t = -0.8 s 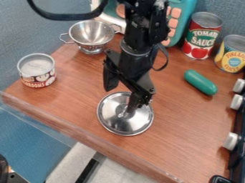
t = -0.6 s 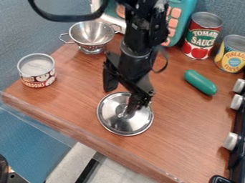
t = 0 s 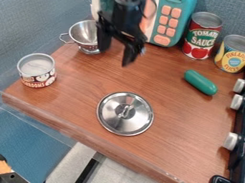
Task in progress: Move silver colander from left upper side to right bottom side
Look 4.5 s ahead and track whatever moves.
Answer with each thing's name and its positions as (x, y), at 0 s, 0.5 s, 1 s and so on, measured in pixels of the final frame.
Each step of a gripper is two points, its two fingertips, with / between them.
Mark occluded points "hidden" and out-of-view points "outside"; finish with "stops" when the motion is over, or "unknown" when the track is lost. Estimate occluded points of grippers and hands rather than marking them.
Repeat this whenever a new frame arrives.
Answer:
silver colander: (92, 36) (92, 36) (92, 36) (92, 36) (89, 39) (116, 62) (162, 97) (190, 110) (196, 109) (196, 109)
black robot gripper: (103, 51)/(126, 65) (97, 41)/(118, 55) (93, 40)/(111, 53) (97, 43)/(105, 51) (98, 44)/(102, 50) (125, 67)/(129, 74) (172, 104)/(175, 113) (198, 124)/(202, 136) (198, 126)/(205, 143) (198, 111)/(214, 144)

